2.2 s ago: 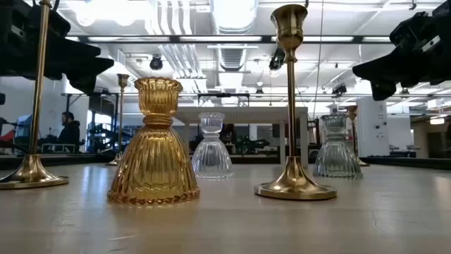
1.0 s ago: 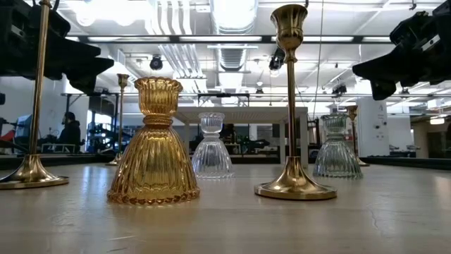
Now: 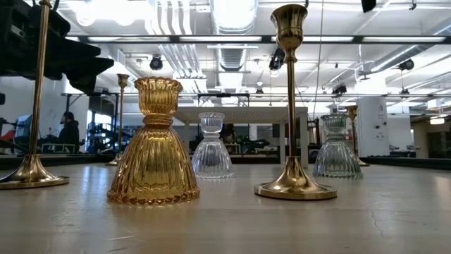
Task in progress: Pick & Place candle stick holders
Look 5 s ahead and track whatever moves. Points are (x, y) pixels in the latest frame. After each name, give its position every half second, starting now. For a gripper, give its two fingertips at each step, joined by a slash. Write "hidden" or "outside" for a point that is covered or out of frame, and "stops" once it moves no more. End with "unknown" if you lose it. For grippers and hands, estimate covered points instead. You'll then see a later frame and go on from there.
robot's right gripper: outside (289, 6)/(289, 6) outside outside outside outside (336, 2)/(336, 2) (343, 14)/(343, 14) (338, 29)/(338, 29) (369, 77)/(369, 77) (373, 88)/(373, 88)

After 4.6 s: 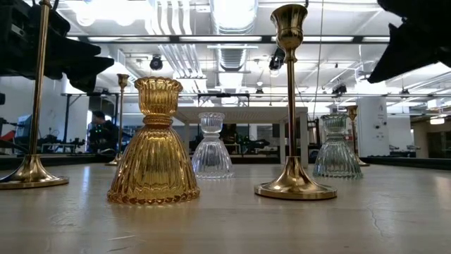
pale green ribbed glass candle holder: (337, 147) (337, 147) (337, 147) (336, 147) (333, 147) (329, 146) (323, 145) (317, 128) (298, 98) (263, 80) (238, 76)
robot's right gripper: (371, 82)/(371, 82) (366, 88)/(366, 88) (361, 127)/(361, 127) (360, 139)/(360, 140) (349, 150)/(347, 154) (329, 147)/(328, 150) (309, 145)/(310, 146) (307, 127)/(309, 129) (295, 73)/(297, 78) (259, 53)/(261, 57) (227, 74)/(230, 76)

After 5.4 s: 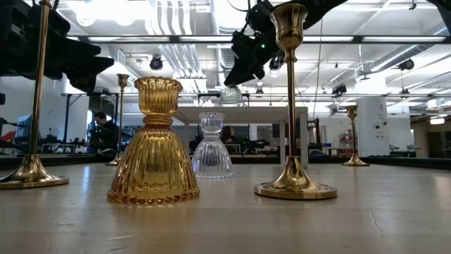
robot's right gripper: (226, 83)/(228, 84) (226, 87)/(229, 89) (229, 93)/(233, 95) (232, 94)/(235, 96) (230, 93)/(234, 95) (230, 93)/(233, 95) (230, 93)/(234, 96) (228, 88)/(236, 94) (251, 42)/(258, 52) outside outside

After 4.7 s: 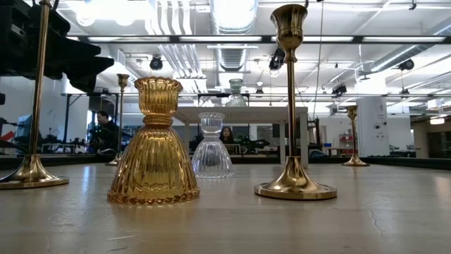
clear ribbed glass candle holder: (212, 146) (212, 146) (212, 146) (212, 146) (212, 146) (212, 146) (212, 146) (216, 145) (226, 135) (237, 121) (248, 110)
robot's right gripper: outside outside/(291, 7) (306, 36)/(303, 53) (288, 80)/(283, 90) (263, 122)/(259, 132) (250, 125)/(245, 140) (209, 128)/(207, 143) (196, 136)/(196, 150) (199, 132)/(199, 139) (217, 103)/(216, 111) (246, 68)/(247, 73)

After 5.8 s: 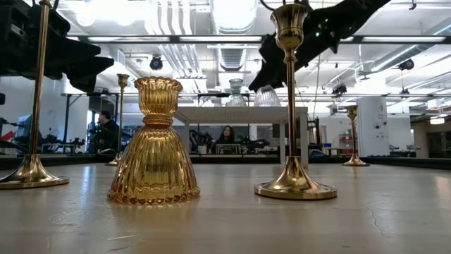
robot's right gripper: (250, 89)/(253, 91) (252, 95)/(256, 96) (251, 97)/(255, 98) (251, 97)/(255, 98) (251, 96)/(255, 97) (249, 97)/(254, 98) (246, 92)/(253, 94) (252, 63)/(262, 68) (301, 9)/(302, 19) (314, 38)/(314, 39) (328, 78)/(328, 78)

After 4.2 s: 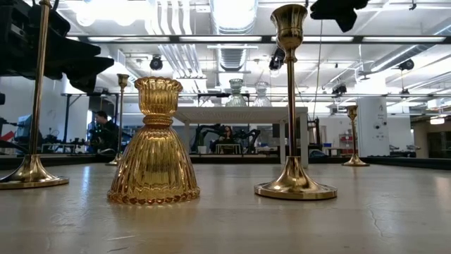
robot's left gripper: (114, 67)/(104, 60) (114, 67)/(104, 60) (114, 67)/(104, 60) (114, 67)/(104, 60) (114, 67)/(104, 60) (114, 67)/(104, 60) (114, 58)/(105, 45) (93, 59)/(73, 40) (78, 96)/(53, 80) (66, 96)/(34, 79) (84, 65)/(53, 48)
robot's right gripper: (310, 12)/(310, 18) (311, 49)/(311, 49) (337, 83)/(337, 83) (349, 79)/(349, 79) stops

